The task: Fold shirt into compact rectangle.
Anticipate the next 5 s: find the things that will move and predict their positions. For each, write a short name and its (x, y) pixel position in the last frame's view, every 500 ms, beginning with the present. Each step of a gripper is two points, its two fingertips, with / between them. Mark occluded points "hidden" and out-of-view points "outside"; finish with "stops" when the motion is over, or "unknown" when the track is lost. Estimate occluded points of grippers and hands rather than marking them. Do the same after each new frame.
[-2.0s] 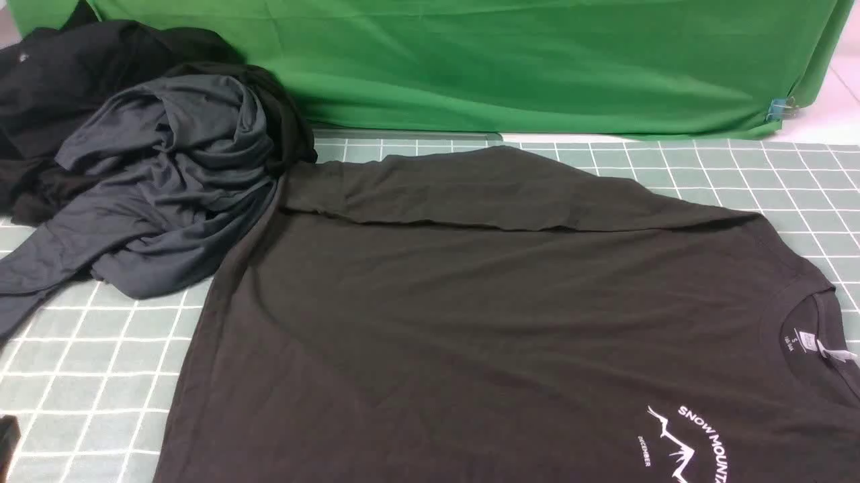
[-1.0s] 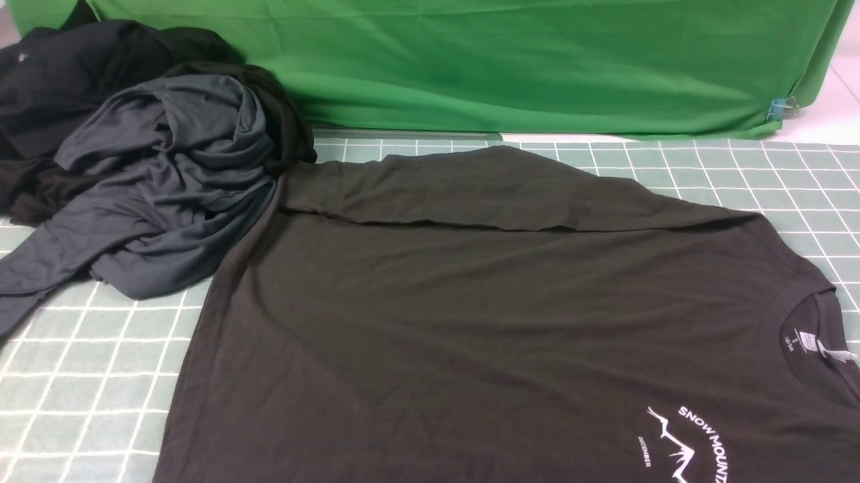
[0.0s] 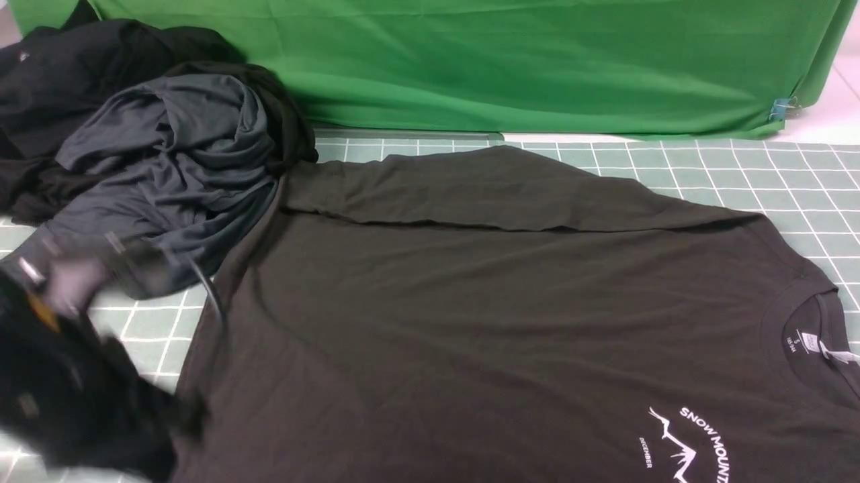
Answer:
robot's left gripper: (159, 459)/(159, 459) outside outside outside (219, 185)/(221, 186) (213, 223)/(215, 223) (224, 220)/(226, 221) (241, 230)/(242, 230) (255, 253)/(257, 253) (238, 263)/(248, 266) (280, 156)/(327, 155)
robot's right gripper: outside (763, 371)/(764, 370) (706, 361)/(708, 360) (704, 358)/(708, 355) (711, 373)/(717, 369) outside/(651, 448) outside/(620, 478) outside outside outside outside

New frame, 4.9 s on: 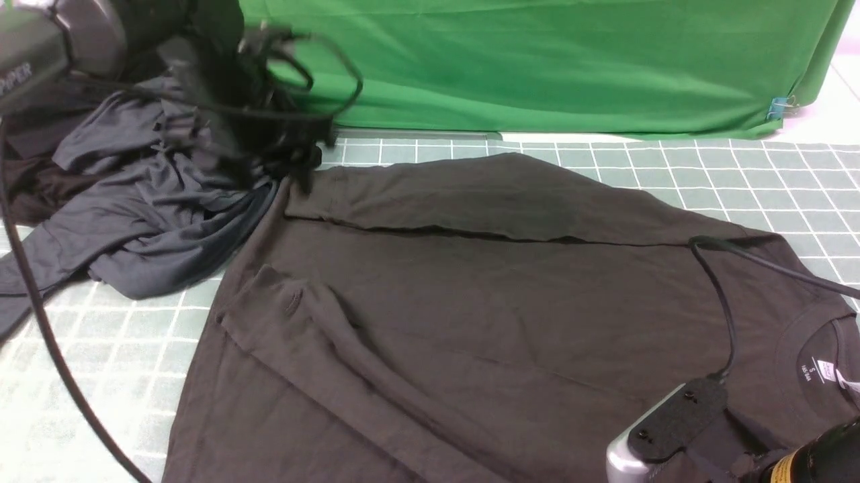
dark long-sleeve shirt: (505, 337) (505, 337) (505, 337) (505, 341) (503, 352) (494, 357) stops
robot's left gripper: (256, 182)/(305, 183) (293, 221)/(333, 218) (297, 209)/(325, 206) (306, 185)/(310, 185) (278, 217)/(283, 217) (234, 347)/(239, 347) (200, 385)/(242, 386) outside outside outside outside

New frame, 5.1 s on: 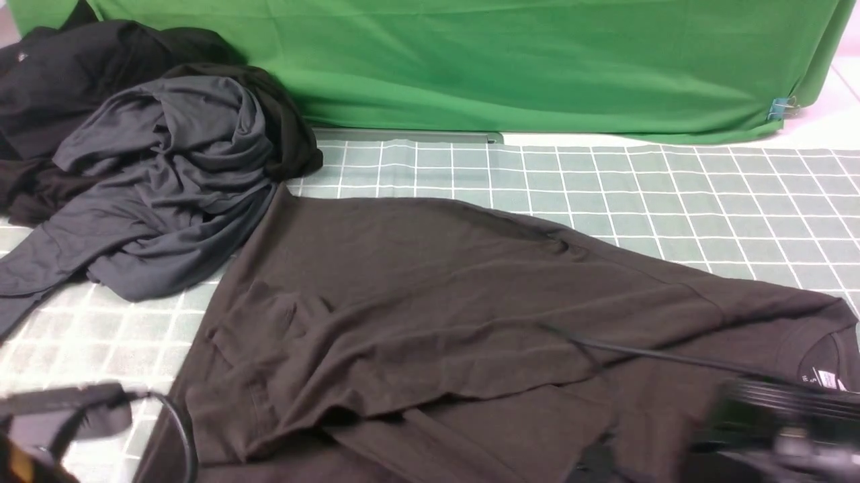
dark long-sleeve shirt: (489, 362) (497, 373) (496, 355) (495, 336) (494, 318) stops
robot's left gripper: outside (115, 427)/(119, 426) (186, 236)/(189, 236) (234, 201)/(236, 201) (213, 193)/(243, 190) (259, 184)/(261, 184) (276, 342)/(276, 342) (275, 344)/(275, 345) stops
robot's right gripper: outside outside (708, 338)/(709, 337) (612, 235)/(613, 234) (583, 239)/(613, 220) (782, 247)/(783, 246) (740, 340)/(774, 336) (772, 298)/(773, 298) (768, 283)/(781, 280) outside outside

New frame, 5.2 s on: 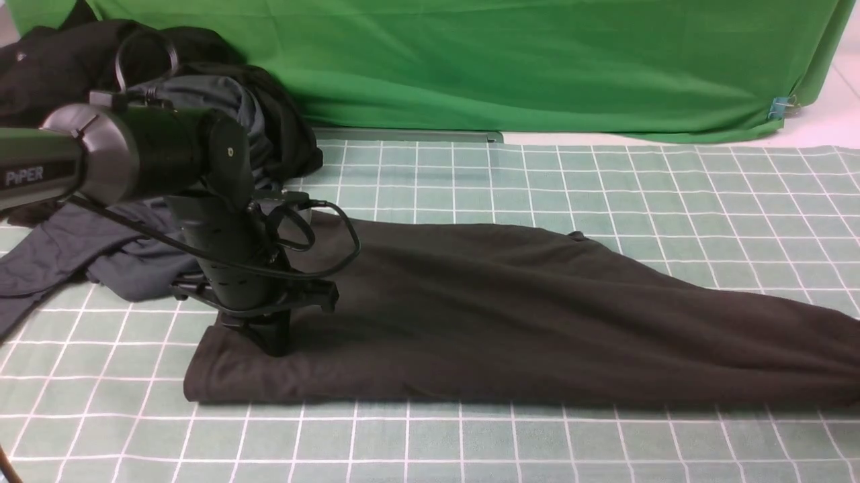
dark long-sleeve shirt: (497, 319) (500, 322) (502, 324) (521, 322) (544, 319) (520, 310) (442, 319) stops
robot's left gripper: (280, 348)/(280, 348) (279, 333)/(279, 333) (280, 343)/(281, 343) (257, 334)/(257, 334) (193, 259)/(193, 259) (195, 254)/(195, 254) (210, 253)/(210, 253) (215, 248)/(215, 248) (345, 223)/(361, 221) (351, 255)/(402, 256) (327, 292)/(330, 293)
robot's right gripper: outside outside (848, 356)/outside outside outside (650, 148)/(655, 147) (383, 245)/(388, 244) (320, 222)/(367, 208) (596, 185)/(596, 185) (621, 203)/(621, 203) (619, 199)/(619, 199)

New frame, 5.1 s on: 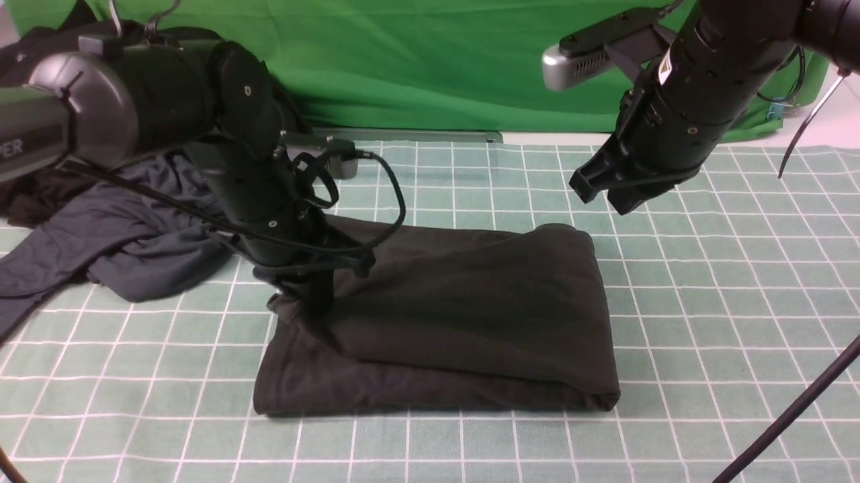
dark long-sleeve shirt: (439, 321) (439, 321) (439, 321) (439, 322) (439, 323) (444, 322) (464, 323) (517, 329) stops
robot's left gripper: (319, 304)/(322, 305) (282, 310)/(303, 316) (273, 275)/(317, 284) (317, 362)/(317, 362) (299, 302)/(300, 302) (245, 333)/(246, 333) (239, 366)/(239, 366) (254, 352)/(254, 352) (223, 289)/(223, 289) (84, 332)/(84, 333) (0, 287)/(1, 287)
robot's right gripper: (618, 199)/(619, 199) (610, 204)/(611, 204) (594, 224)/(596, 223) (576, 366)/(576, 366) (640, 337)/(640, 337) (587, 334)/(630, 331) (628, 338)/(633, 338) (686, 354)/(714, 349) outside outside outside

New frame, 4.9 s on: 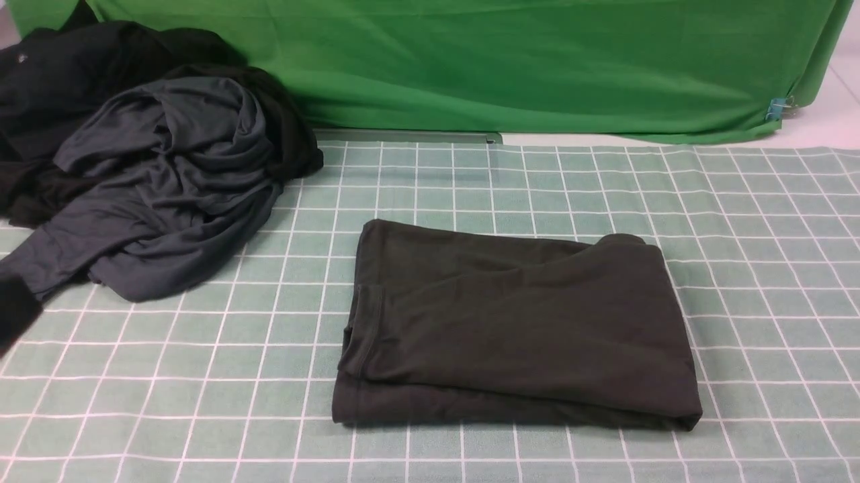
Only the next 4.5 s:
robot's left gripper: (7, 295)/(7, 295) outside (1, 423)/(3, 423) (13, 442)/(15, 442) stops

